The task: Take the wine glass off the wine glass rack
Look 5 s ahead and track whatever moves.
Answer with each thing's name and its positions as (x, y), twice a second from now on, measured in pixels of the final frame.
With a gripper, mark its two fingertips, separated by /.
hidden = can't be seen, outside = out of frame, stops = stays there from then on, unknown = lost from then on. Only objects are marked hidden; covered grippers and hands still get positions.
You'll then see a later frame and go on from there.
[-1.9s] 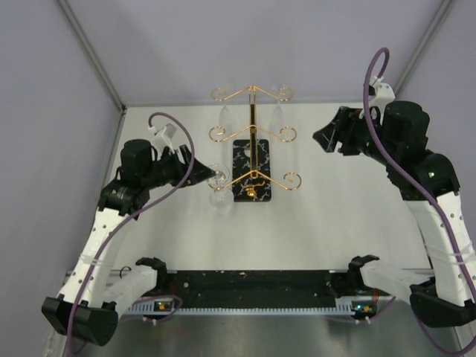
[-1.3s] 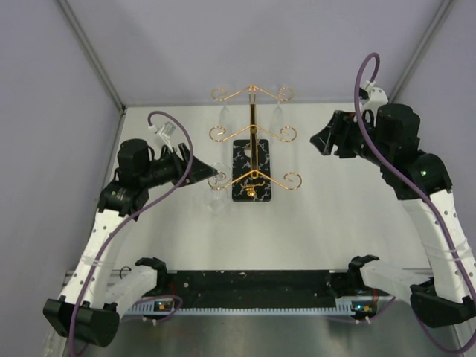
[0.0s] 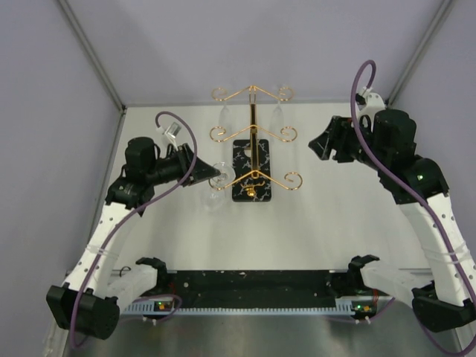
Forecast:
clear round wine glass: (218, 190) (222, 188) (224, 186) (226, 186) (227, 185) (233, 176) (230, 151) (223, 151) (226, 155) (230, 160) (234, 168)
robot's left gripper: (216, 174)/(220, 172) (220, 175)/(221, 174) (216, 175)/(218, 174) (212, 180)/(214, 180) (220, 177)/(221, 177) (228, 166)/(229, 165) (224, 140)/(225, 140) (214, 146)/(215, 147) (214, 164)/(214, 166) (214, 173)/(214, 176) (206, 189)/(205, 192)
robot's right gripper: (310, 143)/(329, 143) (310, 144)/(328, 143) (310, 145)/(328, 144) (309, 145)/(327, 144) (308, 146)/(326, 145) (306, 150)/(324, 148) (303, 152)/(321, 151) (290, 153)/(304, 152) (269, 153)/(275, 155) (263, 148)/(268, 153) (287, 151)/(294, 144)

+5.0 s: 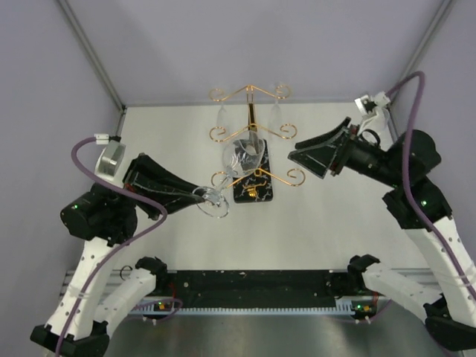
clear round wine glass: (234, 170) (235, 176) (236, 181) (235, 181) (235, 182) (234, 184) (234, 187) (232, 185) (234, 186) (245, 188) (253, 187)
robot's left gripper: (205, 189)/(204, 193) (195, 192)/(193, 195) (191, 186)/(188, 189) (189, 187)/(186, 190) (189, 186)/(186, 189) (188, 187)/(185, 190) (184, 193)/(181, 196) (184, 186)/(181, 189) (184, 188)/(181, 191) (194, 183)/(187, 193) (200, 172)/(191, 184)
robot's right gripper: (289, 153)/(296, 144) (299, 170)/(299, 153) (295, 167)/(289, 151) (292, 169)/(284, 156) (280, 174)/(271, 162) (277, 174)/(270, 167) (278, 177)/(274, 174) (275, 173)/(272, 172) (276, 172)/(273, 170) (294, 185)/(293, 184) (298, 190)/(298, 189)

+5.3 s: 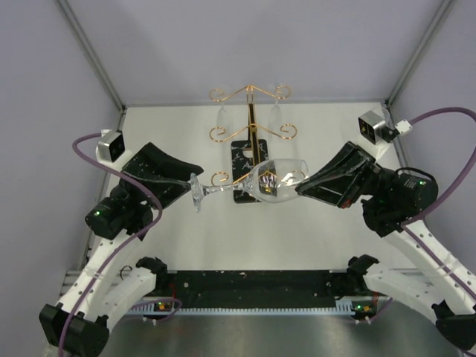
clear round wine glass: (254, 184) (261, 173) (272, 150) (302, 119) (336, 110) (358, 118) (363, 149) (375, 155) stops
robot's left gripper: (201, 166)/(192, 180) (208, 155)/(201, 169) (219, 145)/(217, 153) (221, 141)/(224, 147) (223, 150)/(227, 155) (226, 155)/(231, 158) (229, 159)/(234, 161) stops
robot's right gripper: (298, 187)/(297, 186) (301, 181)/(301, 180) (303, 155)/(303, 154) (324, 116)/(324, 116) (359, 95)/(360, 95) (366, 101)/(367, 102) (364, 133)/(365, 133) (377, 137)/(378, 137) (378, 139)/(379, 139) (374, 128)/(386, 137) (373, 92)/(392, 102)

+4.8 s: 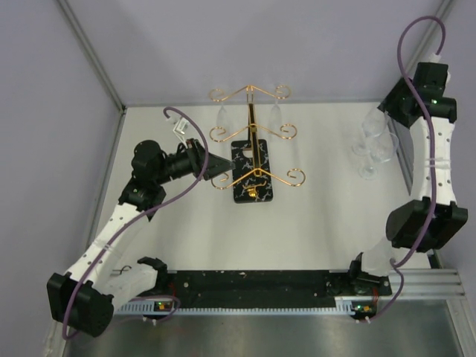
clear champagne flute: (222, 114) (222, 114) (222, 114) (222, 114) (222, 114) (222, 114) (222, 114) (219, 113) (213, 108) (213, 112) (209, 114)
robot's left gripper: (230, 162)/(235, 164) (222, 144)/(229, 144) (215, 107)/(226, 103) (206, 81)/(218, 75) (205, 83)/(215, 77) (216, 88)/(223, 82) (218, 85)/(224, 80) (216, 85)/(221, 80) (218, 82)/(222, 78) (216, 87)/(221, 83) (216, 91)/(219, 89)
robot's right gripper: (381, 109)/(397, 119) (348, 83)/(366, 91) (316, 108)/(331, 115) (309, 117)/(323, 123) (305, 119)/(318, 124) (304, 121)/(317, 126) (304, 123)/(317, 128) (303, 126)/(316, 131) (302, 126)/(315, 131) stops

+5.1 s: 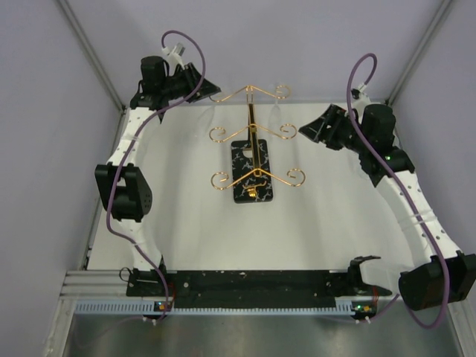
clear champagne flute: (208, 114) (203, 100) (204, 99) (204, 99) (210, 104) (217, 109) (225, 90) (236, 72) (256, 68) (272, 89) (281, 107)
robot's left gripper: (216, 92)/(219, 89) (218, 94)/(219, 94) (215, 93)/(215, 93) (211, 91)/(211, 91) (214, 95)/(214, 95) (218, 99)/(218, 99) (223, 85)/(223, 85) (227, 59)/(227, 59) (246, 73)/(246, 73) (246, 112)/(246, 112) (255, 135)/(255, 135)
robot's right gripper: (300, 129)/(313, 134) (300, 131)/(313, 136) (300, 131)/(313, 136) (300, 132)/(313, 136) (301, 132)/(313, 136) (300, 133)/(313, 138) (300, 134)/(313, 138) (300, 134)/(313, 138) (302, 129)/(312, 134) (310, 118)/(312, 125) (294, 121)/(291, 131)

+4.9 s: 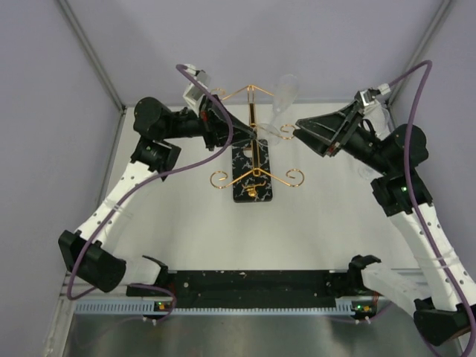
clear champagne flute: (280, 106) (282, 110) (285, 109) (287, 106) (288, 114) (295, 147) (284, 175) (274, 182) (276, 180) (269, 186) (268, 184)
robot's left gripper: (255, 133)/(255, 133) (260, 143)/(260, 143) (262, 144)/(262, 144) (264, 145)/(264, 145) (248, 165)/(249, 184) (252, 141)/(252, 146) (252, 143)/(253, 140) (240, 161)/(245, 159) (235, 168)/(242, 167) (235, 168)/(242, 167) (238, 172)/(242, 172)
robot's right gripper: (297, 121)/(294, 130) (279, 122)/(276, 133) (274, 122)/(272, 129) (272, 125)/(271, 126) (275, 134)/(275, 134) (287, 174)/(287, 174) (297, 202)/(297, 201) (294, 202)/(294, 201) (290, 200)/(291, 199) (289, 205)/(289, 204) (285, 201)/(285, 200)

